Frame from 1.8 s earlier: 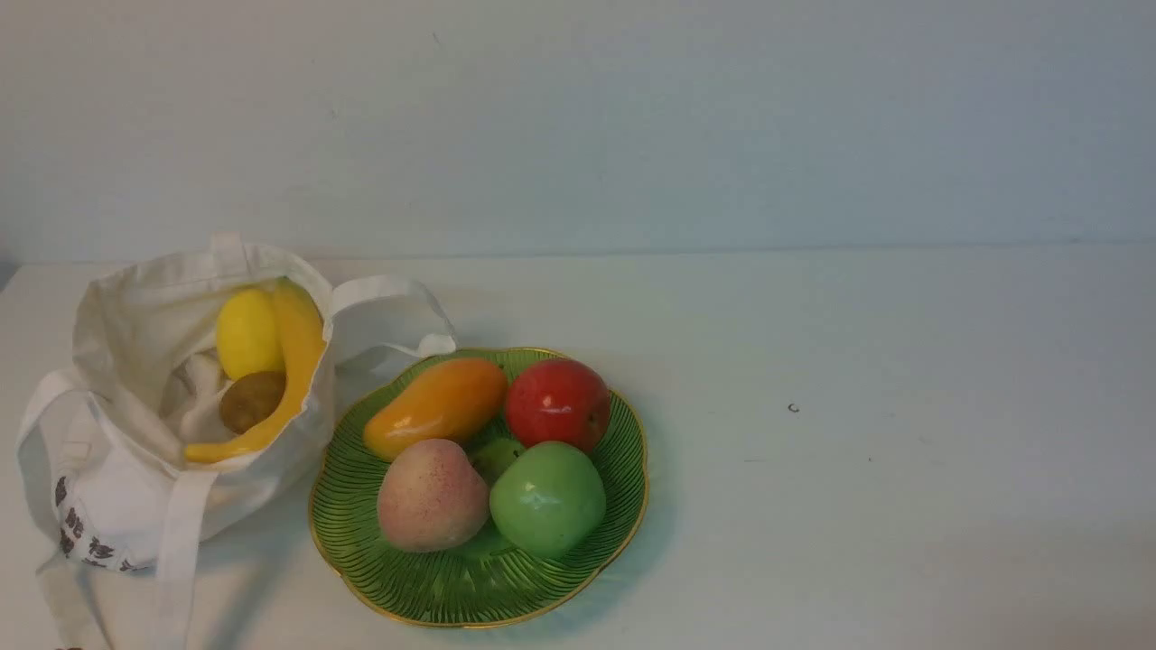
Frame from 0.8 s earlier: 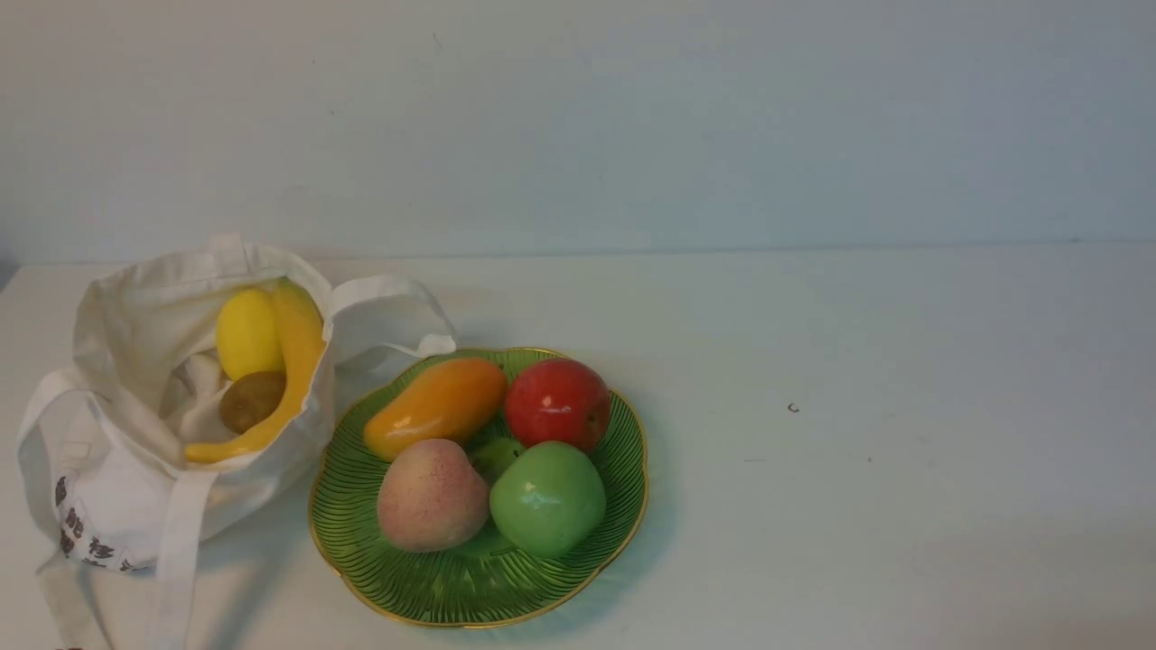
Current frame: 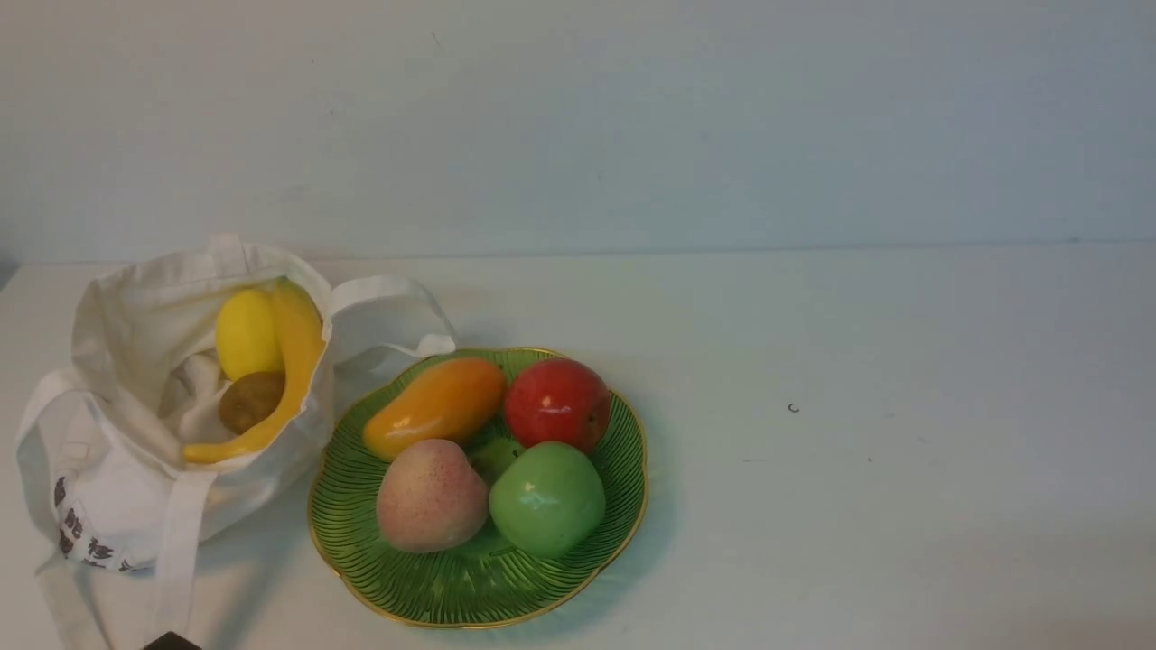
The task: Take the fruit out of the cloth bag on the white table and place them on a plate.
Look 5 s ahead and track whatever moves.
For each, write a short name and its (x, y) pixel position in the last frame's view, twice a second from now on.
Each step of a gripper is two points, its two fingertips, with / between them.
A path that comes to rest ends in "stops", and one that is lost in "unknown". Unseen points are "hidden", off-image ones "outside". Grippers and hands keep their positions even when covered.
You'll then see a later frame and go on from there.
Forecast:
yellow banana: (285, 383) (285, 383) (285, 383) (285, 381) (285, 379) (269, 357) (229, 307) (190, 276) (169, 312) (199, 354) (447, 429)
white cloth bag: (195, 406) (195, 406) (195, 406) (197, 406) (198, 406) (203, 388) (212, 343) (222, 306) (262, 310) (298, 313) (296, 312)
yellow lemon: (251, 334) (251, 334) (251, 334) (251, 335) (251, 337) (250, 321) (246, 278) (247, 269) (257, 294) (266, 294) hidden
brown kiwi: (255, 403) (255, 403) (255, 403) (255, 403) (255, 403) (257, 382) (264, 329) (261, 302) (270, 311) (287, 305) hidden
robot's left gripper: outside (126, 475)/(126, 475) (202, 409)/(205, 409) (247, 309)/(304, 301) (255, 345)/(321, 329) (275, 358)/(330, 342) (282, 341)/(319, 330) (193, 211)/(239, 203) (221, 342)/(264, 337) (217, 274)/(265, 267) (506, 383)/(545, 379)

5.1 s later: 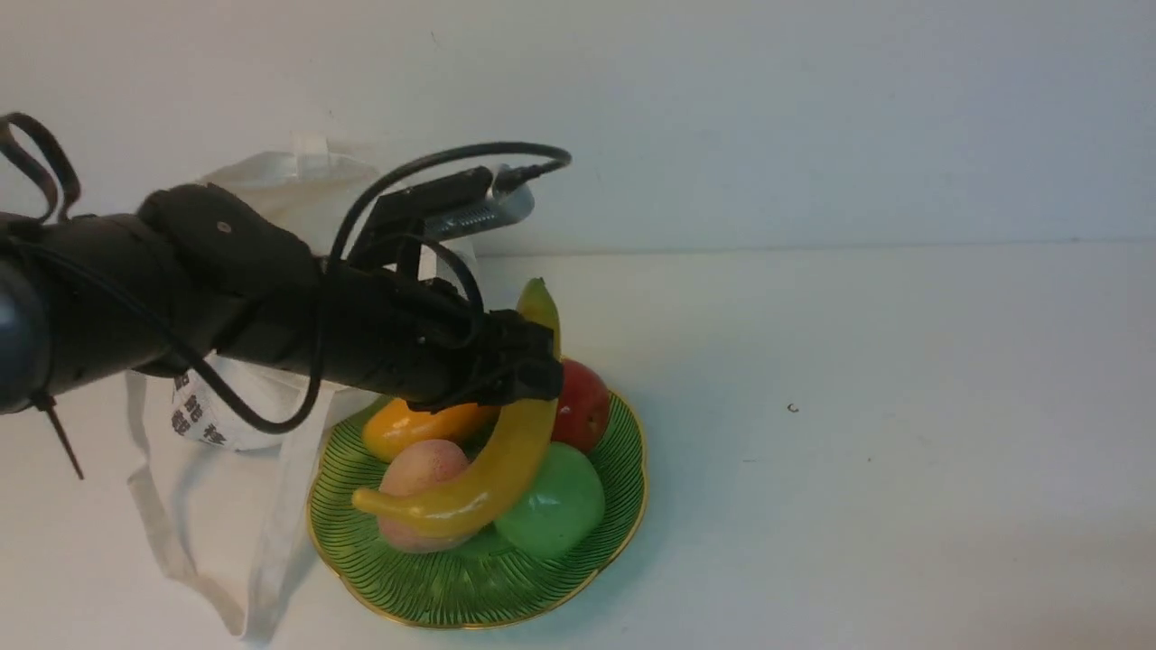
yellow banana: (499, 444) (477, 497) stops
green apple: (547, 498) (562, 511) (571, 501) stops
robot's left gripper: (516, 386)/(554, 382) (493, 391)/(566, 387) (432, 260)/(495, 251) (296, 283)/(296, 283) (150, 564)/(150, 564) outside (127, 643)/(127, 643) outside outside outside outside

